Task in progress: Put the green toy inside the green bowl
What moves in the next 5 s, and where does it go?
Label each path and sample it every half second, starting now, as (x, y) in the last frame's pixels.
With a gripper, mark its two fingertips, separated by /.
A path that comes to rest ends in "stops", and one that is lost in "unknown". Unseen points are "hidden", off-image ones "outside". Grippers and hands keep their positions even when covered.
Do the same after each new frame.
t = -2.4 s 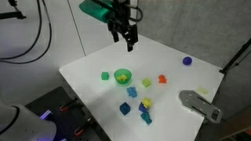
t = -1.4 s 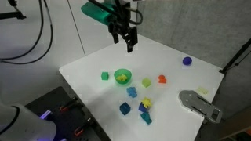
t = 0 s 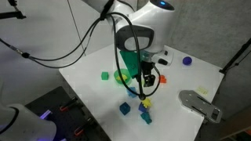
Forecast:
gripper: (145, 86)/(138, 73) (148, 102)/(145, 87) (149, 103)/(146, 88) (152, 107)/(152, 92) (151, 117)/(155, 103) (148, 127)/(154, 115) (142, 125)/(148, 114) (143, 118)/(148, 107) (147, 118)/(150, 106) (149, 121)/(149, 108) (151, 121)/(151, 112)

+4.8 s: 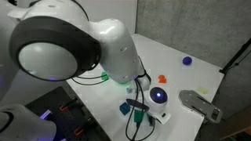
teal green toy animal: (147, 118) (148, 115) (151, 99) (139, 84) (132, 78) (127, 74) (125, 71) (124, 74) (125, 80) stops
gripper: (150, 122)/(150, 109) (153, 119)/(152, 111) (157, 99)/(156, 93) (145, 85)/(144, 79) (133, 82)/(131, 76) (130, 76)/(128, 71) (127, 73)/(124, 69) (127, 73)/(123, 66) (134, 75)/(130, 66) (136, 73)/(131, 64) (141, 70)/(133, 62)

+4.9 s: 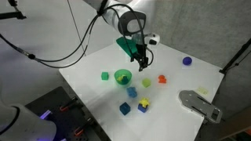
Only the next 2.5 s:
gripper: (140, 71)/(132, 62) (143, 65)/(132, 58) (136, 63)/(124, 56) (124, 59)/(112, 50) (118, 50)/(107, 40) (114, 40)/(104, 32)

